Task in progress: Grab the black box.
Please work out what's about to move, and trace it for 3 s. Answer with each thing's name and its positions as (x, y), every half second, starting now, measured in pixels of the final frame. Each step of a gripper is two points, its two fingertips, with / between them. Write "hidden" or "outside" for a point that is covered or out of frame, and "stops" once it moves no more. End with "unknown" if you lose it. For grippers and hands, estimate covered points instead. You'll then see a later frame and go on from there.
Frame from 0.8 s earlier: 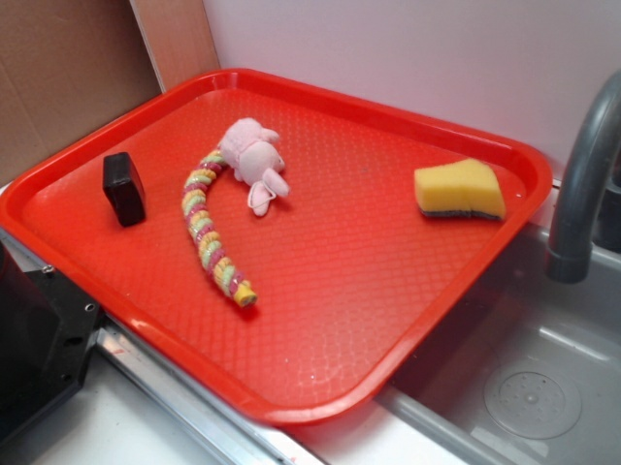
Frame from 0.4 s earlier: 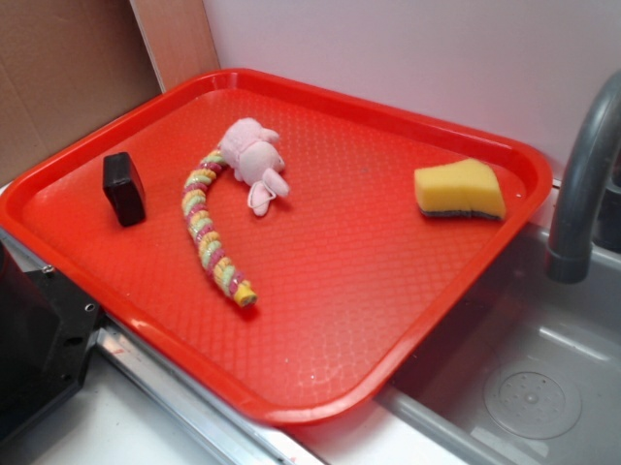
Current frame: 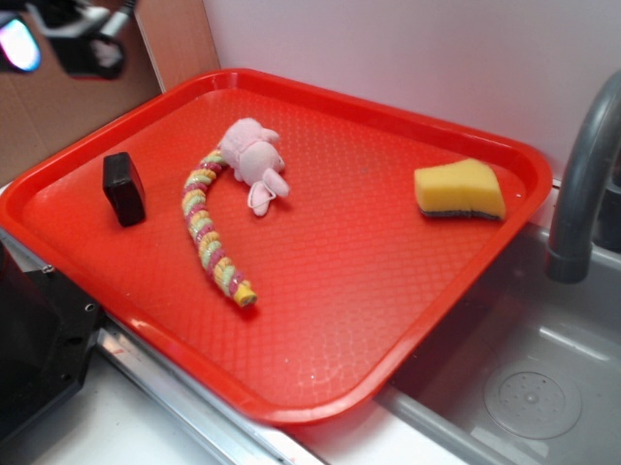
black box: (124, 189) (125, 189) (128, 187) (131, 186) (128, 195) (123, 207) (120, 214)
robot's right gripper: (33, 67)/(103, 71) (54, 84)/(126, 82) (65, 155)/(136, 159) (125, 182)/(187, 186) (117, 160)/(148, 162) (109, 122)/(167, 129) (83, 185)/(154, 193)

